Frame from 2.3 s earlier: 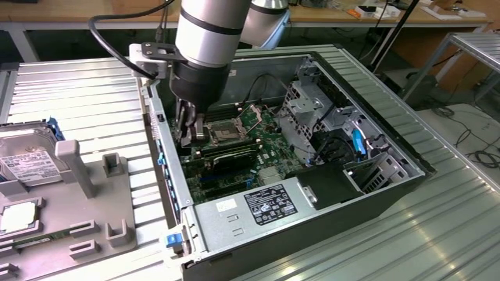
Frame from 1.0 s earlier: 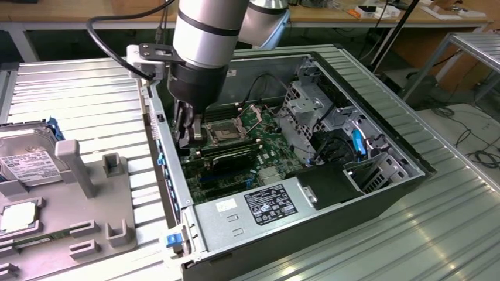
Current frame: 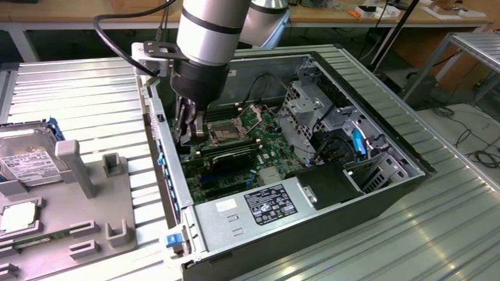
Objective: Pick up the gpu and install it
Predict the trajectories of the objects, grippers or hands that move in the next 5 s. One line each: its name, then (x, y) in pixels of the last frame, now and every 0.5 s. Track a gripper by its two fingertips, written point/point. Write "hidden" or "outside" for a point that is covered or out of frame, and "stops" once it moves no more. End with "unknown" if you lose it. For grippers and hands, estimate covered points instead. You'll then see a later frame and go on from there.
gripper: (182, 149)/(182, 150) (181, 147)/(181, 147) (181, 150)/(182, 150) (180, 152)/(180, 153) (178, 153)/(178, 154) (178, 155)/(179, 155) (179, 156)/(179, 156) (179, 156)/(179, 156) (182, 156)/(182, 157) (189, 156)/(189, 156) (195, 155)/(195, 155)

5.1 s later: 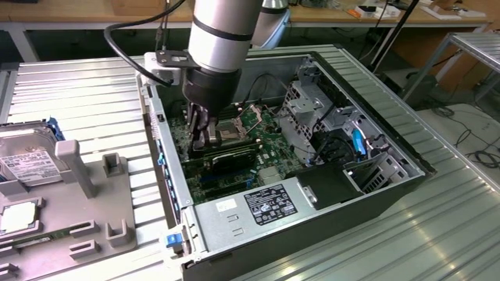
gripper: (195, 155)/(195, 155) (201, 154)/(201, 154) (214, 153)/(214, 153) (224, 153)/(224, 153) (229, 153)/(229, 153) (230, 154)/(230, 154) (230, 156)/(230, 156) (230, 156)/(230, 156) (231, 149)/(231, 150) (233, 140)/(233, 140) (233, 139)/(233, 139)

